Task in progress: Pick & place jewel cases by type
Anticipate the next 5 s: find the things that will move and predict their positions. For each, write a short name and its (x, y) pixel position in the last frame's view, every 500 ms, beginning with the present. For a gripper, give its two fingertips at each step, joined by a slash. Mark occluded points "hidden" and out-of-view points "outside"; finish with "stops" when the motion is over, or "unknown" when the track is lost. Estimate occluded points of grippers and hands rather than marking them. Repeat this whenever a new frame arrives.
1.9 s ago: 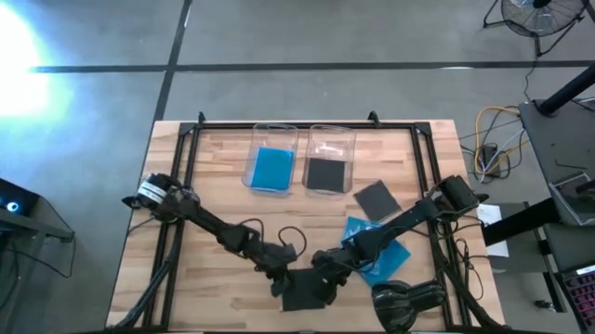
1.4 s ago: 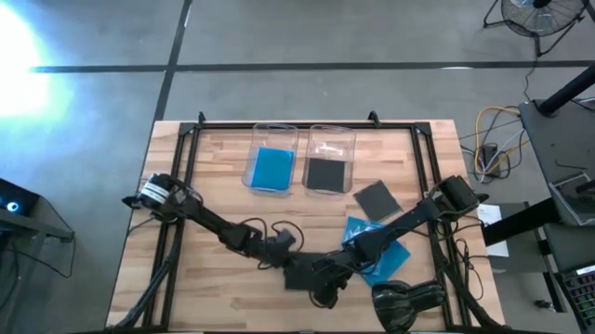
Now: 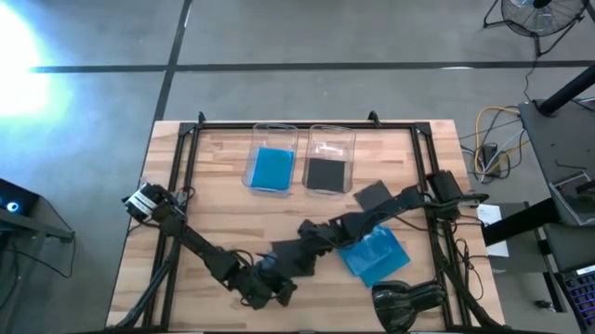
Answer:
black jewel case: (293, 258) (293, 257) (293, 256) (292, 253) (296, 264) (297, 266) (291, 257) (292, 260) (295, 251) (311, 207) (324, 171)
robot's left gripper: (293, 283)/(297, 286) (279, 242)/(285, 246) (281, 227)/(286, 231) (276, 241)/(281, 245) (274, 263)/(279, 267) (276, 271)/(281, 275) (271, 272)/(276, 277) (274, 270)/(279, 275) (261, 270)/(266, 275) (257, 262)/(261, 264) (264, 246)/(269, 249)
robot's right gripper: (297, 260)/(303, 251) (309, 271)/(313, 259) (305, 288)/(312, 280) (300, 271)/(309, 264) (310, 269)/(319, 263) (308, 269)/(318, 265) (295, 265)/(303, 258) (294, 271)/(302, 265) (304, 259)/(304, 259) (333, 165)/(333, 165) (325, 172)/(329, 172)

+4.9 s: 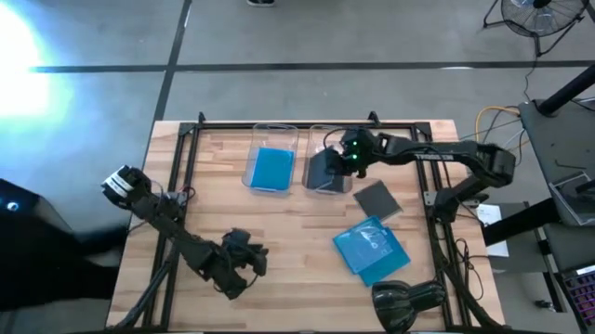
blue translucent case: (363, 245) (363, 245) (363, 245) (365, 246) (369, 248) (371, 250) (372, 251) (360, 229) (296, 174) (264, 154) (267, 165)
blue translucent case: (380, 258) (380, 258) (380, 258) (381, 258) (384, 257) (383, 250) (382, 243) stops
robot's left gripper: (263, 247)/(269, 250) (271, 245)/(276, 249) (315, 241)/(318, 245) (338, 232)/(342, 235) (347, 244)/(351, 248) (350, 248)/(354, 252) (356, 249)/(357, 250) (351, 235)/(351, 235) (269, 172)/(269, 172) (257, 172)/(258, 172) (224, 141)/(229, 145)
robot's right gripper: (324, 173)/(326, 174) (359, 172)/(368, 166) (380, 235)/(386, 225) (384, 255)/(389, 244) (383, 255)/(388, 245) (371, 252)/(377, 244) (363, 242)/(369, 234) (368, 208)/(375, 200) (379, 178)/(386, 172) (367, 199)/(375, 193) (370, 208)/(378, 203)

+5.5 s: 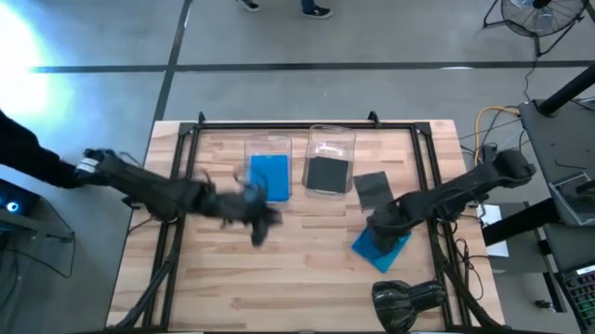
blue translucent case: (381, 241) (324, 263) (316, 257) (316, 261) (298, 255) (286, 242) (275, 207) (273, 180) stops
robot's left gripper: (281, 211)/(283, 217) (277, 253)/(281, 257) (291, 246)/(295, 250) (294, 267)/(297, 272) (281, 274)/(283, 280) (274, 270)/(276, 276) (246, 234)/(250, 237) (240, 205)/(243, 207) (247, 203)/(251, 205) (253, 211)/(257, 213) (254, 212)/(257, 214)
robot's right gripper: (390, 240)/(397, 233) (328, 266)/(332, 259) (338, 264)/(346, 257) (323, 272)/(336, 267) (303, 265)/(312, 258) (305, 264)/(307, 262) (281, 178)/(282, 178) (289, 201)/(299, 197) (369, 185)/(383, 181) (365, 198)/(378, 198) (369, 184)/(382, 181)

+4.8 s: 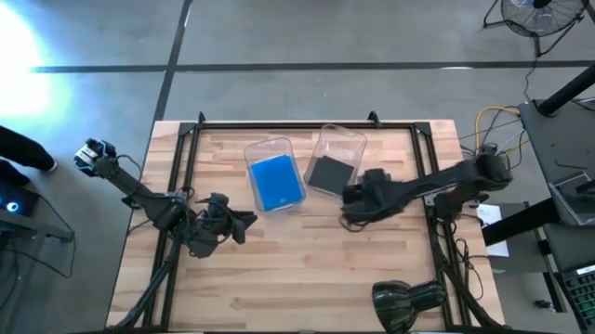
black jewel case with clear lid: (376, 193) (377, 193) (378, 189) (378, 189) (377, 189) (369, 193) (351, 218) (349, 219) (336, 224) (325, 228) (322, 230)
robot's left gripper: (254, 213)/(258, 216) (255, 213)/(259, 216) (259, 222)/(263, 225) (259, 223)/(264, 226) (260, 224)/(265, 226) (260, 224)/(265, 227) (261, 224)/(265, 227) (267, 233)/(271, 236) (277, 249)/(281, 251) (279, 242)/(284, 242) (285, 225)/(290, 224)
robot's right gripper: (361, 187)/(374, 186) (364, 219)/(376, 215) (368, 215)/(379, 211) (342, 230)/(353, 228) (381, 199)/(390, 202) (370, 202)/(379, 202) (321, 243)/(328, 242) (344, 218)/(352, 214) (365, 211)/(373, 211) (335, 237)/(342, 235) (337, 231)/(344, 228)

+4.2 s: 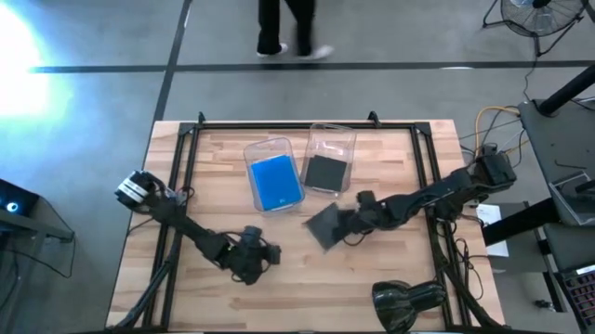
black jewel case with clear lid: (327, 227) (324, 229) (320, 230) (317, 232) (319, 240) (326, 251) (325, 251) (314, 247) (315, 248) (318, 252) (329, 260)
robot's left gripper: (277, 250)/(281, 250) (279, 228)/(284, 227) (288, 223)/(293, 223) (295, 228)/(300, 228) (304, 235)/(309, 237) (312, 251)/(315, 254) (308, 252)/(312, 255) (289, 237)/(294, 238) (287, 241)/(293, 243) (297, 242)/(302, 245) (308, 248)/(313, 251)
robot's right gripper: (347, 221)/(355, 220) (333, 243)/(340, 240) (336, 234)/(344, 230) (330, 245)/(337, 241) (338, 254)/(343, 249) (339, 253)/(343, 247) (338, 251)/(342, 245) (336, 253)/(340, 248) (334, 260)/(337, 256) (335, 268)/(338, 264) (341, 274)/(343, 270)

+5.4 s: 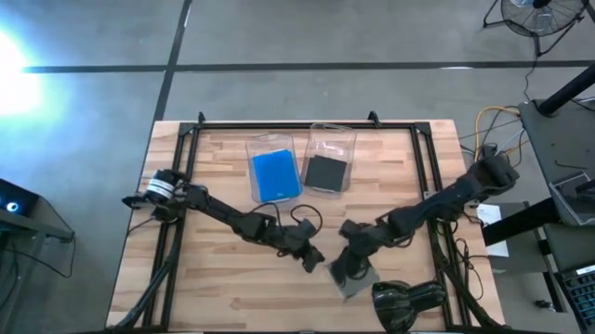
black jewel case with clear lid: (353, 276) (351, 273) (349, 271) (334, 257) (320, 244) (318, 242) (320, 244) (323, 247) (327, 249) stops
robot's left gripper: (322, 256)/(325, 259) (324, 244)/(328, 247) (324, 244)/(327, 247) (330, 247)/(333, 249) (315, 228)/(319, 231) (301, 222)/(306, 225) (305, 235)/(309, 238) (309, 241)/(314, 244) (326, 250)/(329, 252) stops
robot's right gripper: (338, 261)/(341, 257) (363, 295)/(367, 289) (365, 299)/(369, 292) (349, 275)/(353, 268) (351, 275)/(355, 268) (335, 268)/(340, 262) (332, 263)/(337, 257) (337, 268)/(340, 261) (342, 273)/(344, 266) (339, 270)/(342, 263) (337, 269)/(340, 262)

